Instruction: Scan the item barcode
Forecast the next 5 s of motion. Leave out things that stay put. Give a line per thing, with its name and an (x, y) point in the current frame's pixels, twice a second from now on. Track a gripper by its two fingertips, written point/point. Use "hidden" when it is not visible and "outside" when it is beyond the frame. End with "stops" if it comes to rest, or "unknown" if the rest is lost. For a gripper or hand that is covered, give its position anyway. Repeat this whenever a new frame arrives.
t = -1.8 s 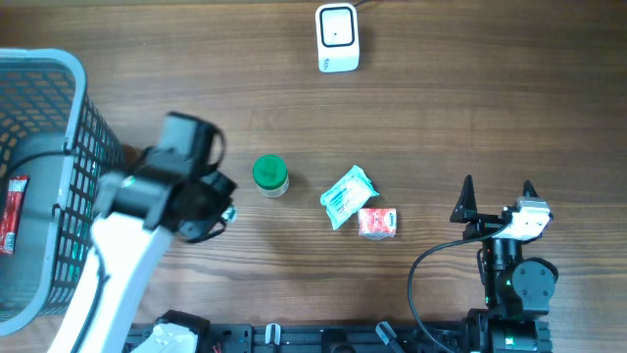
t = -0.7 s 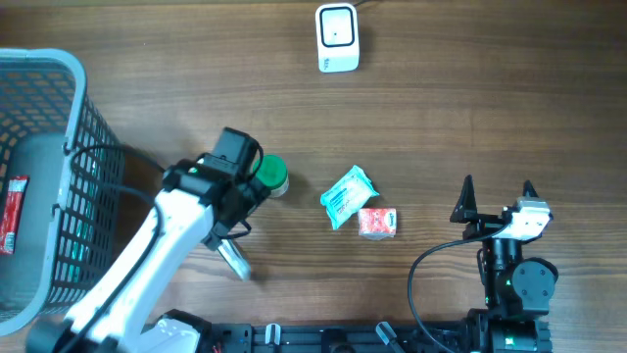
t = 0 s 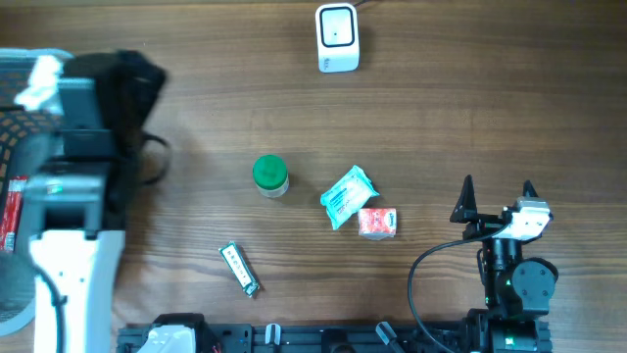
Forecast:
green 3M gloves packet: hidden (80, 211) (80, 211) (80, 211) (80, 211) (78, 205) (75, 198) (72, 191) (64, 185) (60, 185) (64, 193)
robot's left gripper: (113, 112)/(142, 59) outside (66, 188)/(38, 148) (79, 207)/(51, 169) (86, 198)/(56, 160) (88, 203)/(62, 163) (87, 213)/(68, 171) (73, 225)/(55, 186) (83, 226)/(67, 191) (78, 218)/(63, 189) (71, 210)/(71, 210)

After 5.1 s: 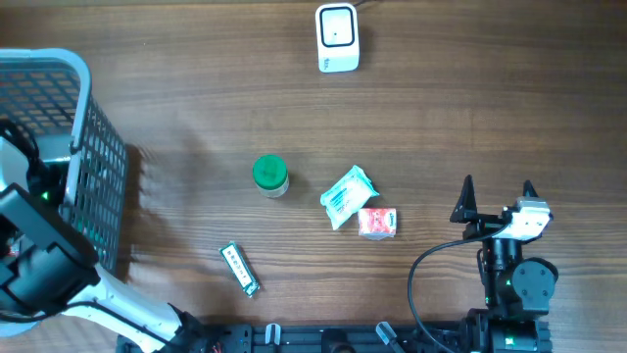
green 3M gloves packet: (65, 194) (48, 184) (31, 173) (41, 162) (159, 146) (204, 163) (231, 188) (252, 208) (246, 208) stops
green-lidded jar: (270, 176) (270, 176) (270, 176) (270, 176) (270, 176) (271, 174) (272, 171) (274, 169) (278, 165) stops
robot's left gripper: (75, 213)/(75, 213) (64, 191)/(64, 191) (16, 178)/(16, 178) (19, 148)/(19, 148) (146, 136)/(146, 136) (227, 187)/(227, 187) (236, 200)/(237, 200) (246, 202)/(247, 202) (222, 211)/(268, 204) (207, 141)/(262, 138) (85, 78)/(149, 50)

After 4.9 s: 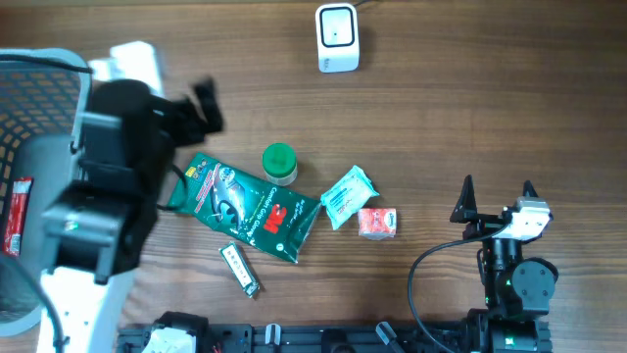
red coffee stick sachet: (17, 216) (17, 216) (17, 216) (17, 216) (17, 216) (17, 216) hidden hidden (61, 184) (60, 184) (72, 181)
robot's left gripper: (140, 92)/(204, 79) outside (15, 208)/outside outside (12, 208)/(12, 208) (7, 216)/(7, 216) (35, 211)/(35, 211) (73, 192)/(73, 189) (46, 168)/(38, 119) (80, 195)/(41, 165) (86, 176)/(51, 162)

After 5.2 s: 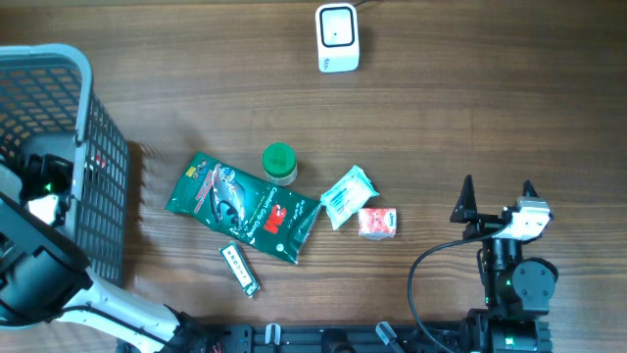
red coffee stick sachet: (80, 178) (56, 181) (13, 157) (111, 140) (249, 194) (325, 220) (333, 251) stops
robot's left gripper: (98, 177)/(86, 172) (79, 202)/(79, 202) outside (113, 125)/(113, 125) (273, 186)/(273, 186) (320, 225)/(320, 225) (307, 230)/(340, 264) (352, 163)/(393, 200) (255, 74)/(319, 99) (167, 60)/(236, 62) (41, 81)/(97, 44)

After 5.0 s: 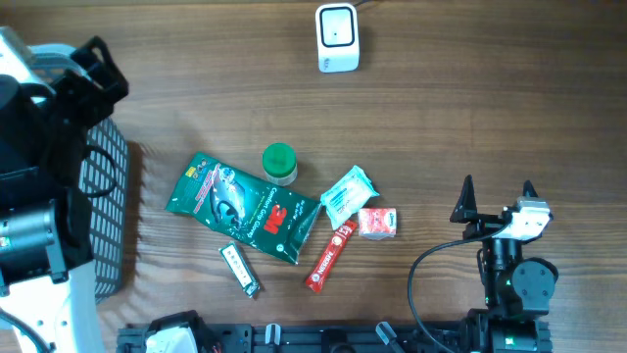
small red tissue pack: (377, 223) (377, 223) (377, 223) (377, 223) (377, 223) (377, 223) (377, 223) (377, 223) (377, 223) (375, 224) (379, 164)
robot's left gripper: (41, 81)/(97, 44) (43, 90)/(94, 52) (46, 90)/(96, 52) (62, 114)/(107, 72) (25, 44)/(92, 21) (13, 184)/(151, 216) outside outside outside stops
robot's right gripper: (469, 177)/(524, 181) (469, 177)/(523, 181) (469, 177)/(524, 181) (469, 177)/(523, 181) (469, 177)/(524, 181) (459, 177)/(507, 180) (406, 218)/(414, 211) (427, 219)/(463, 232) (375, 200)/(416, 219) (374, 228)/(384, 234) (377, 175)/(385, 177)

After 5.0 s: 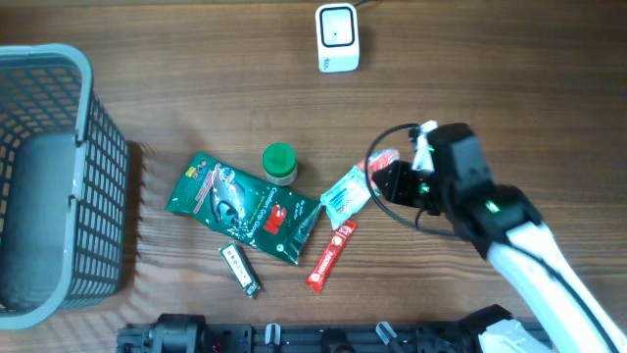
small red tissue pack: (379, 164) (345, 162) (340, 198) (354, 134) (377, 56) (370, 30) (364, 22) hidden hidden (619, 130) (619, 130)
robot's left gripper: outside outside outside outside (26, 226)/(119, 209) (66, 220)/(148, 209) (122, 272)/(185, 271) stops
robot's right gripper: (377, 175)/(385, 177) (344, 171)/(348, 159) (340, 204)/(341, 191) (357, 141)/(365, 133) (395, 55)/(403, 48) (372, 12)/(370, 4) (364, 22)/(360, 16) (511, 46)/(518, 39) (624, 128)/outside (478, 30)/(510, 53) (261, 167)/(291, 130)

